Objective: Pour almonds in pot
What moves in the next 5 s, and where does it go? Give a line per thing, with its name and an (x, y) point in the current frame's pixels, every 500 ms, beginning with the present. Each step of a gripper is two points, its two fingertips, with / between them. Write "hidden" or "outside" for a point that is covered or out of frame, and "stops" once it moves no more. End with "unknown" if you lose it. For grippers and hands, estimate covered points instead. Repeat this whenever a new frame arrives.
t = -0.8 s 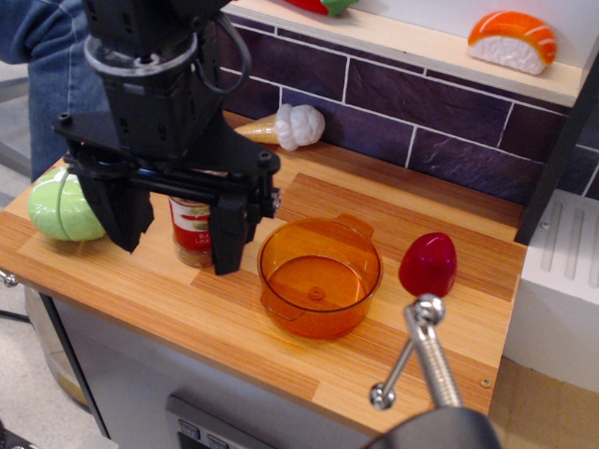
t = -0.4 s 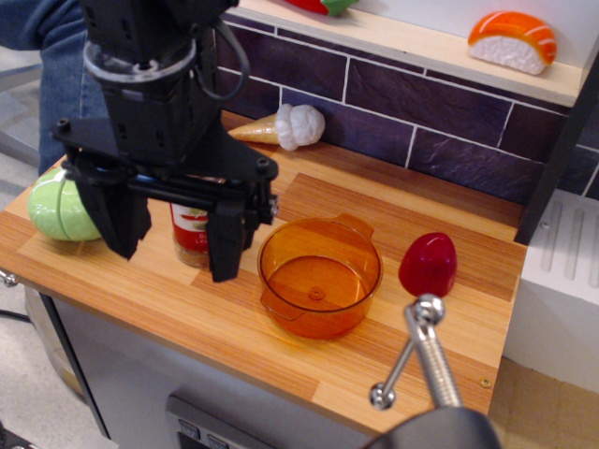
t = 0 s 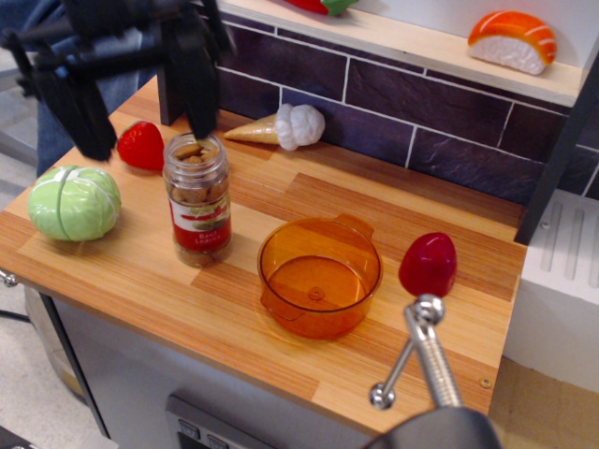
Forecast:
clear jar of almonds with red label: (199, 201) (199, 201) (199, 201) (199, 201) (199, 201) (205, 208) (222, 198) (265, 173) (289, 166) (310, 158) (316, 163)
brown almond: (196, 157) (196, 157) (196, 157) (196, 157) (196, 157) (202, 165) (223, 171) (270, 170) (296, 182) (320, 192) (327, 246)
black two-finger gripper: (101, 159)/(203, 137) (109, 72)/(182, 38) (109, 104)/(174, 72) (125, 155)/(187, 124) (147, 188)/(211, 158) (163, 208)/(228, 178) (185, 210)/(243, 176) (225, 189)/(290, 160) (252, 175)/(317, 155) (275, 157)/(338, 142) (282, 158)/(344, 146)

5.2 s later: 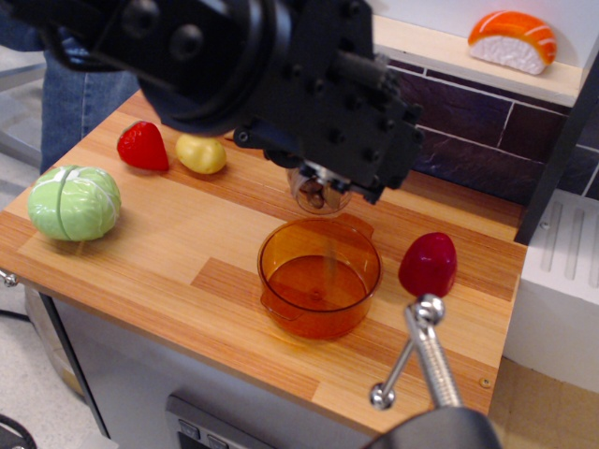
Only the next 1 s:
clear jar of almonds with red label: (318, 165) (334, 162) hidden
brown almond: (329, 268) (336, 282) (337, 285)
black two-finger gripper: (285, 158)/(346, 148) (303, 150)/(363, 152) (313, 154)/(371, 165)

